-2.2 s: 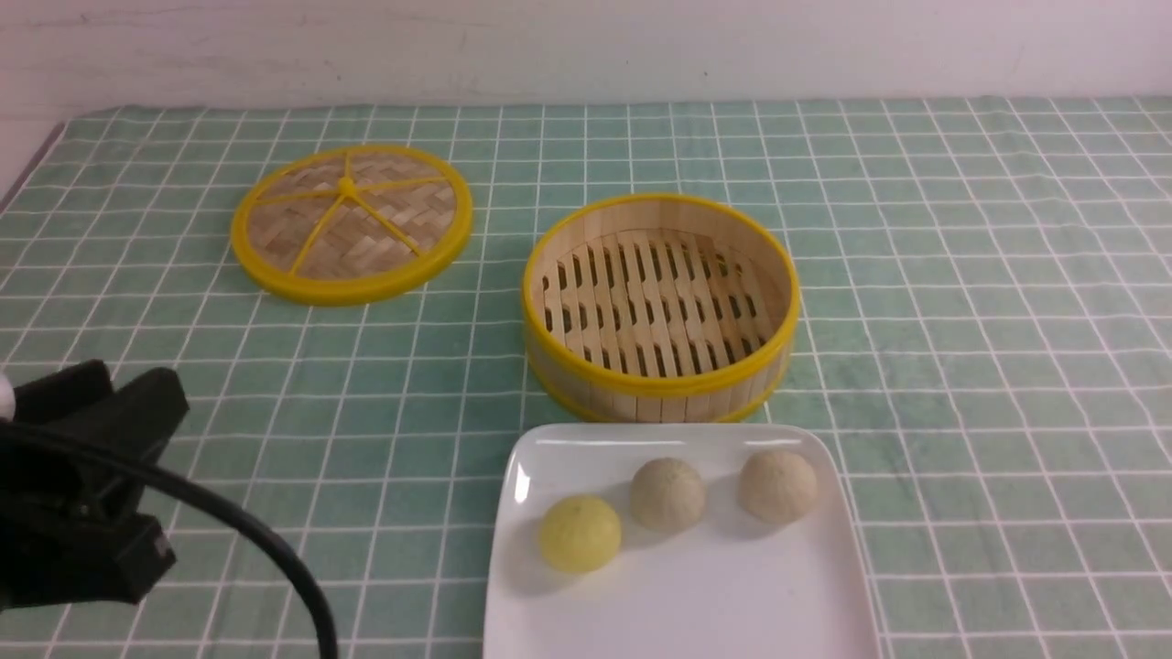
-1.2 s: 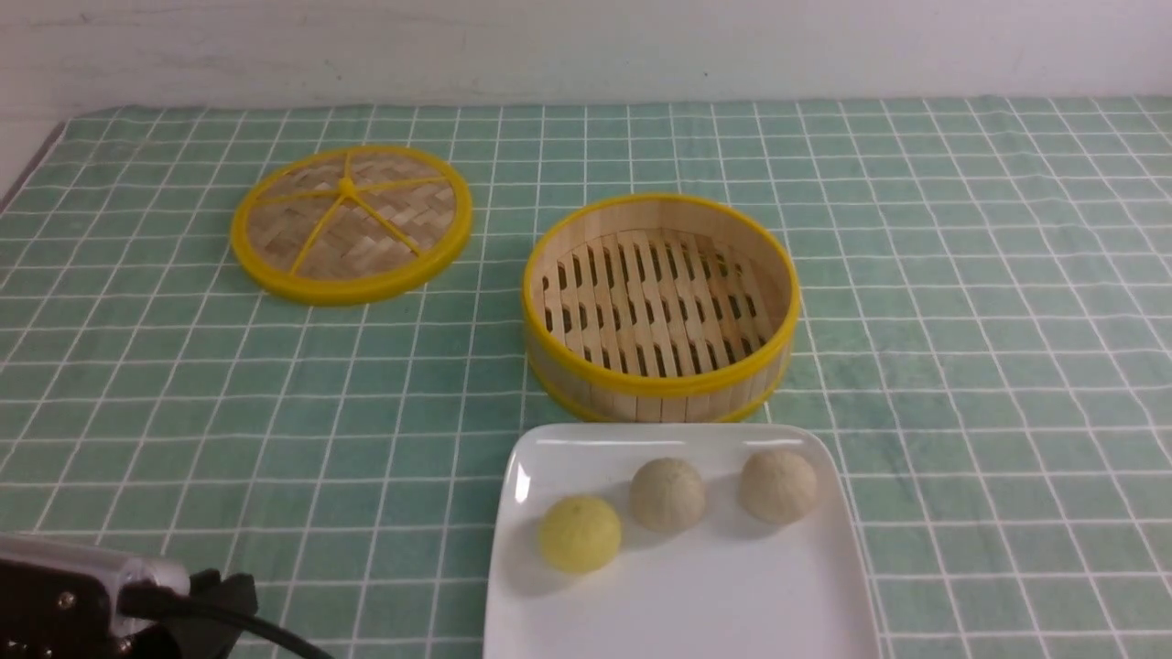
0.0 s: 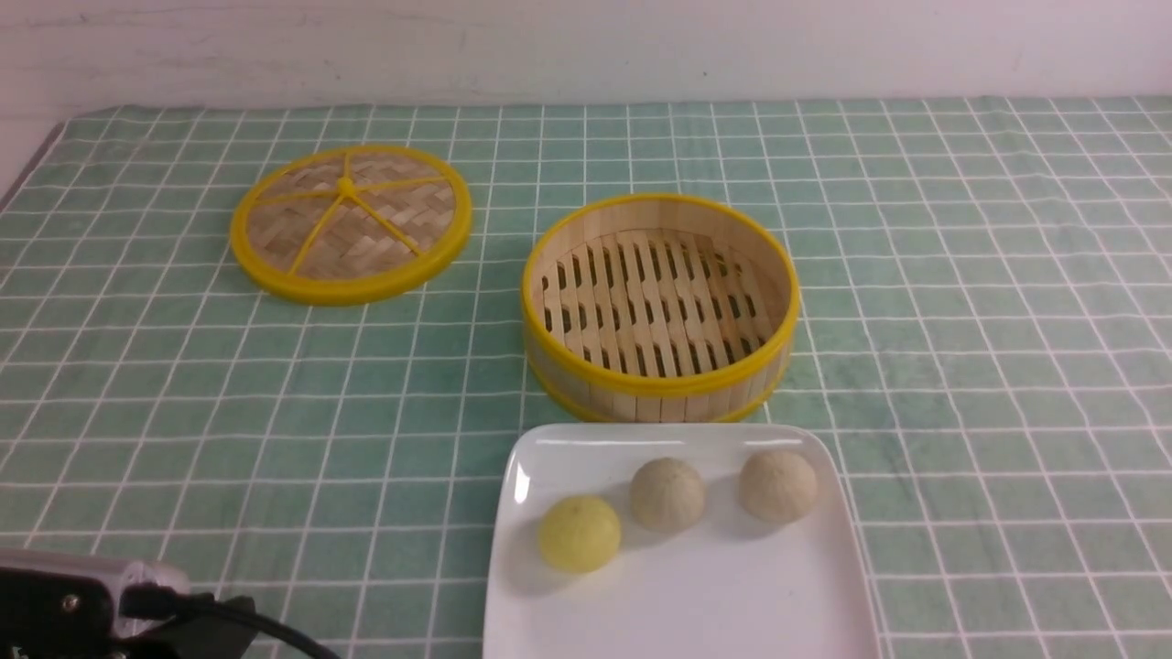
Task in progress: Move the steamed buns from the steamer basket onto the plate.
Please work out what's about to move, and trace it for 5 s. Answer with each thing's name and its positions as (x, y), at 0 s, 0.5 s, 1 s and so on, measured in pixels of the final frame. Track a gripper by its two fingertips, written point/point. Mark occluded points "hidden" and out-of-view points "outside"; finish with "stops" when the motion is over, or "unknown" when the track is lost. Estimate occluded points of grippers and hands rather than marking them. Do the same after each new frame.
robot's left gripper: (213, 610)/(249, 615) (211, 610)/(250, 615) (211, 610)/(251, 615) (210, 610)/(251, 615) (210, 610)/(251, 615) (210, 610)/(251, 615) (210, 610)/(251, 615) (210, 610)/(251, 615) (210, 610)/(251, 615) (141, 587)/(186, 597) (21, 621)/(71, 616)

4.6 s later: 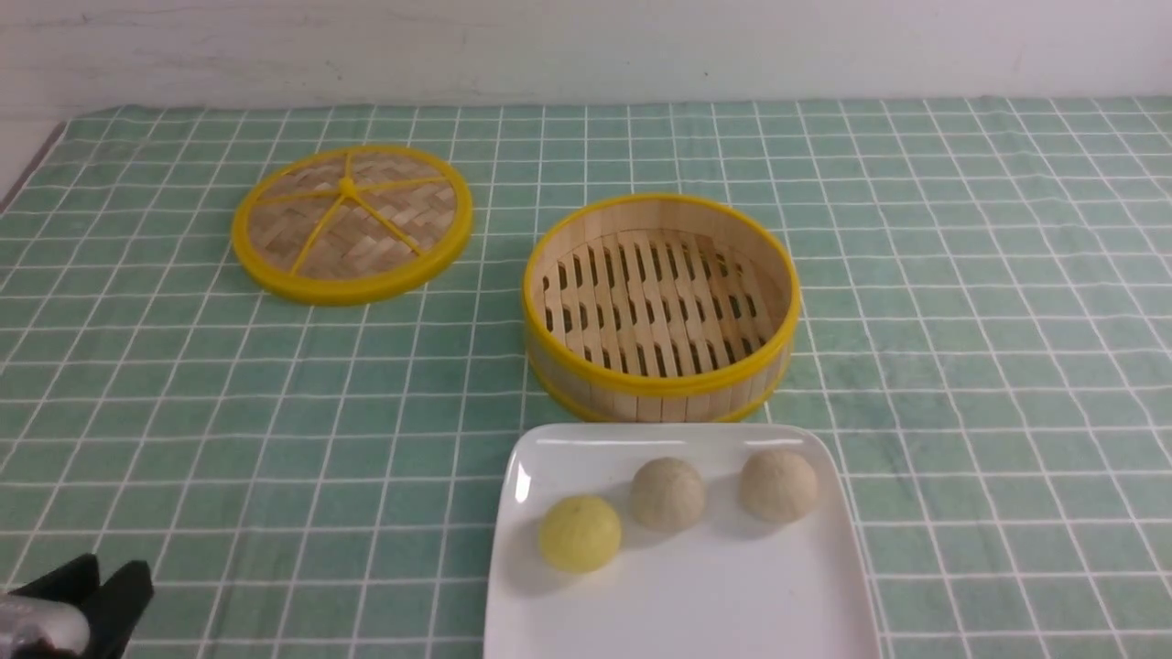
robot's left gripper: (98, 573)/(146, 580) (2, 636)/(53, 628) outside outside outside outside stops

